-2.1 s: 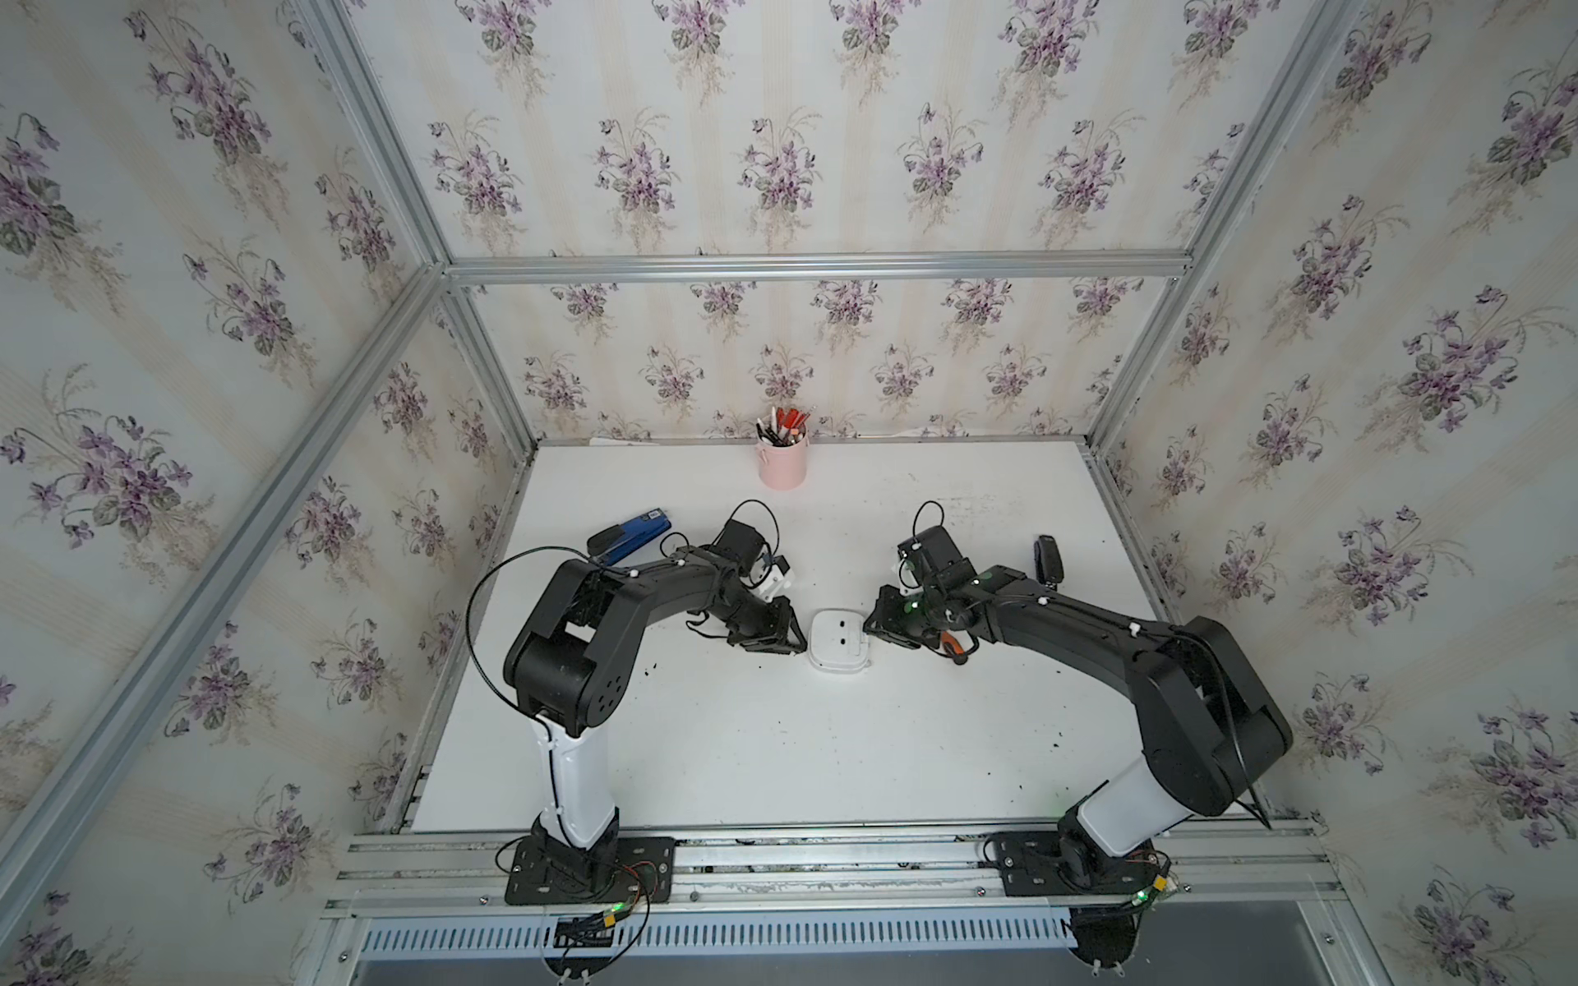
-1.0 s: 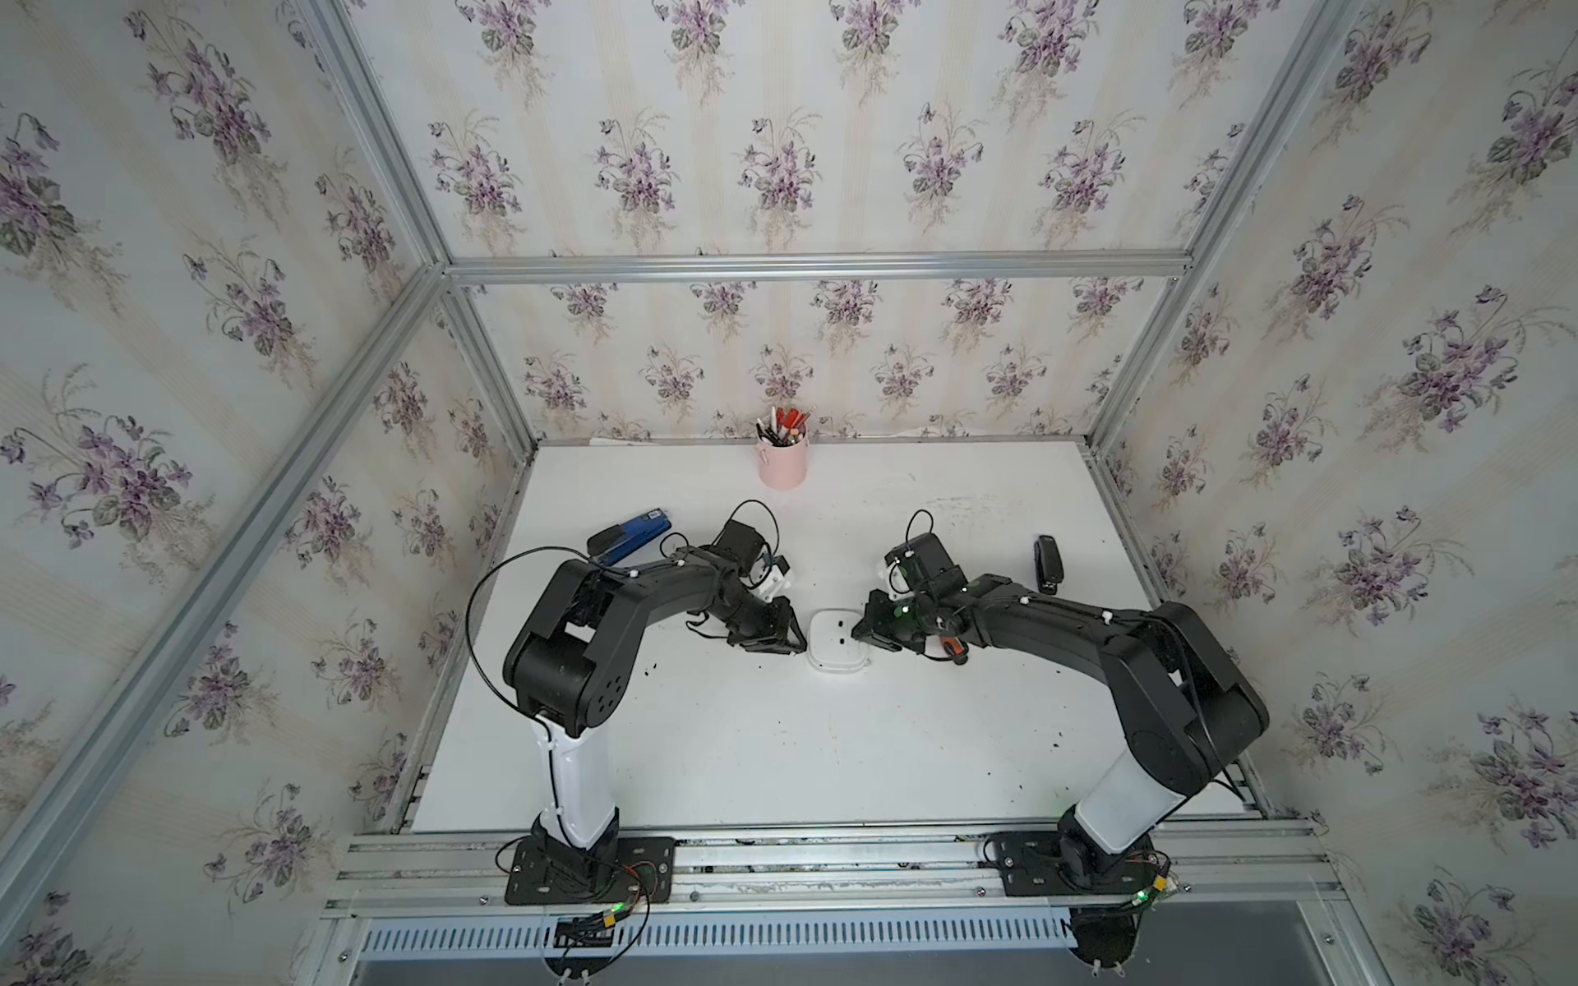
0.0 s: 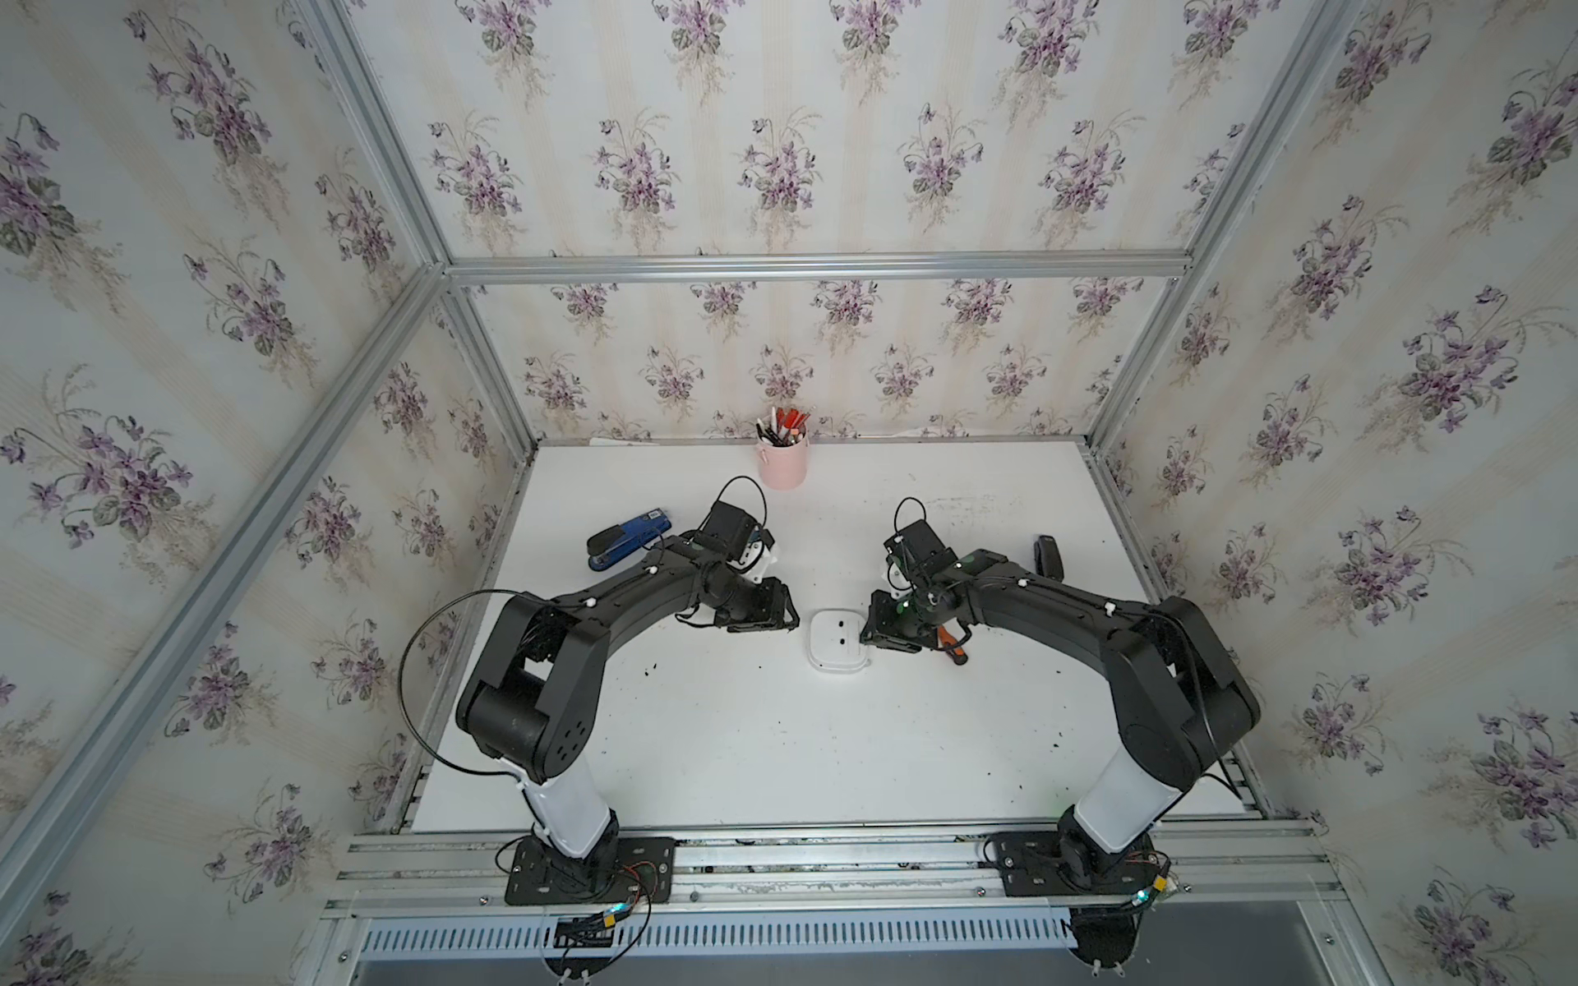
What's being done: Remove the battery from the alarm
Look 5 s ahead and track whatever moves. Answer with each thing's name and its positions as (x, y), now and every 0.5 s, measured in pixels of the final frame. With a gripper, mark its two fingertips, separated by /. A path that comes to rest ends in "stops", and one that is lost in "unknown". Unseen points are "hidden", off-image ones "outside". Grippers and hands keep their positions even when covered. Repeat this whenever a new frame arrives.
robot's left gripper: (772, 624)/(798, 622) (798, 637)/(823, 635) (800, 644)/(826, 643) (802, 649)/(826, 648) (802, 649)/(826, 649) (800, 633)/(829, 632) (789, 649)/(823, 641) (816, 693)/(841, 683) (818, 692)/(841, 682) (801, 683)/(823, 675) (770, 679)/(793, 672)
robot's right gripper: (861, 639)/(876, 643) (855, 636)/(869, 640) (859, 639)/(871, 643) (860, 639)/(867, 641) (861, 639)/(876, 644) (861, 614)/(887, 625) (871, 576)/(899, 588) (851, 568)/(872, 575) (854, 601)/(869, 608) (856, 615)/(869, 623) (851, 629)/(869, 640)

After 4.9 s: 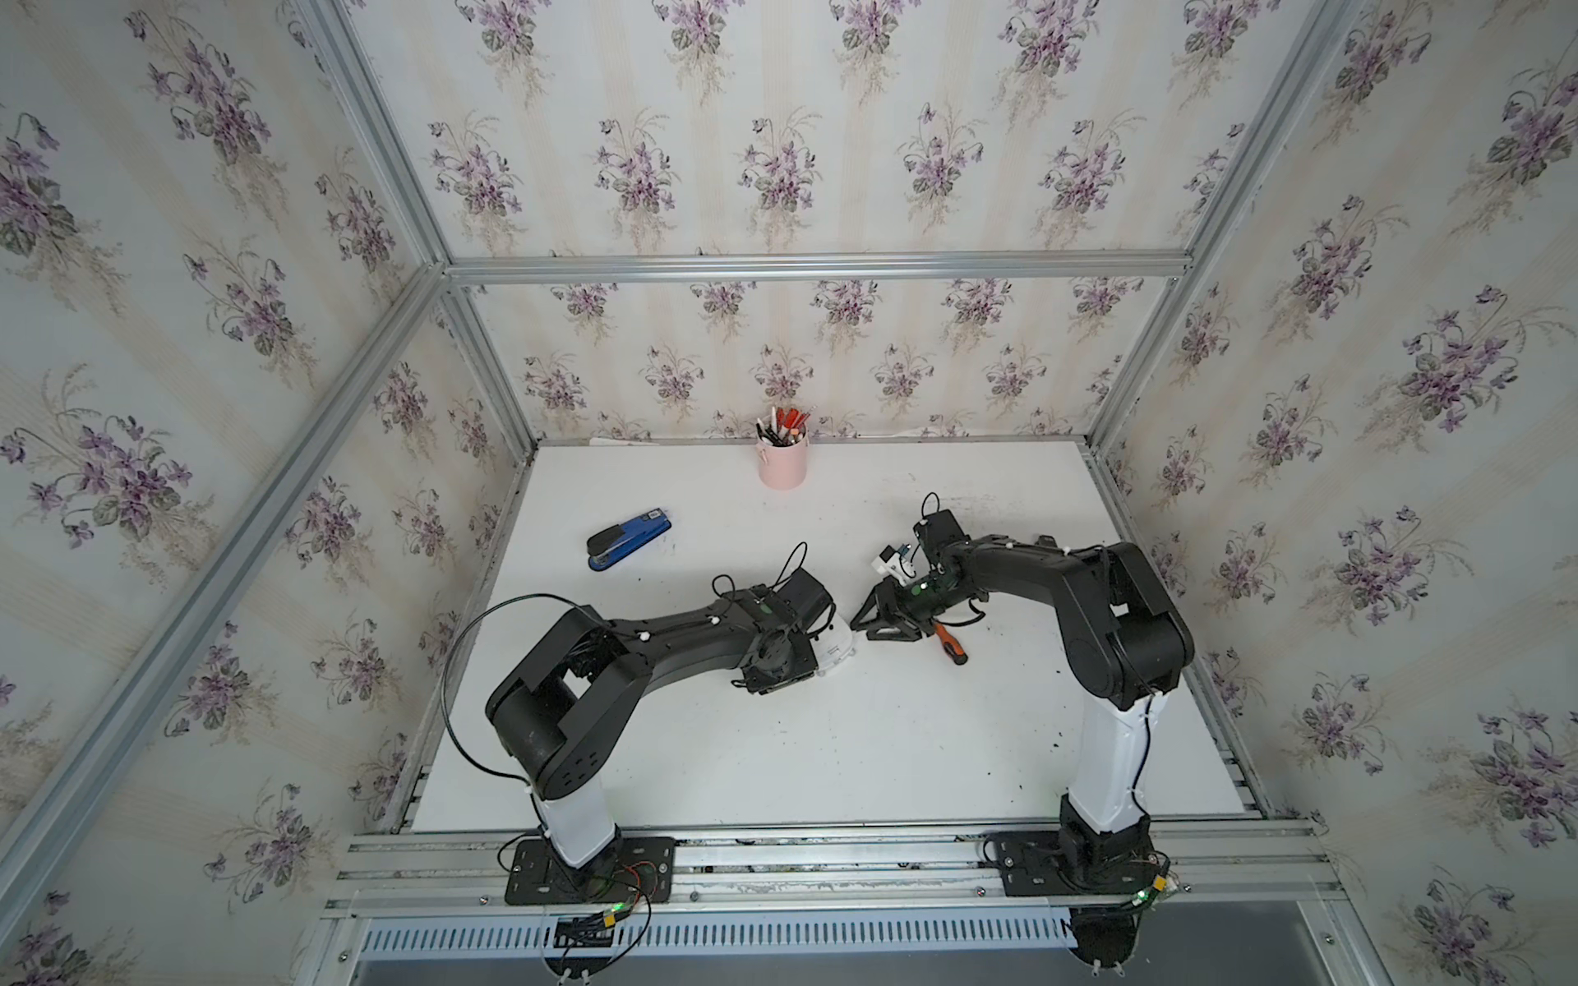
robot's left gripper: (777, 678)/(799, 669) (751, 683)/(778, 673) (761, 679)/(794, 658) (778, 661)/(806, 635) (786, 655)/(813, 629) (788, 654)/(813, 626) (786, 656)/(811, 628) (789, 661)/(814, 634) (783, 666)/(810, 638) (776, 655)/(805, 628) (748, 635)/(777, 608)
robot's right gripper: (851, 627)/(867, 637) (853, 616)/(874, 630) (844, 611)/(862, 623) (831, 623)/(847, 635) (827, 625)/(843, 639) (827, 626)/(841, 639) (825, 629)/(838, 642) (823, 641)/(835, 654) (825, 641)/(836, 653) (827, 635)/(837, 646) (836, 607)/(851, 613)

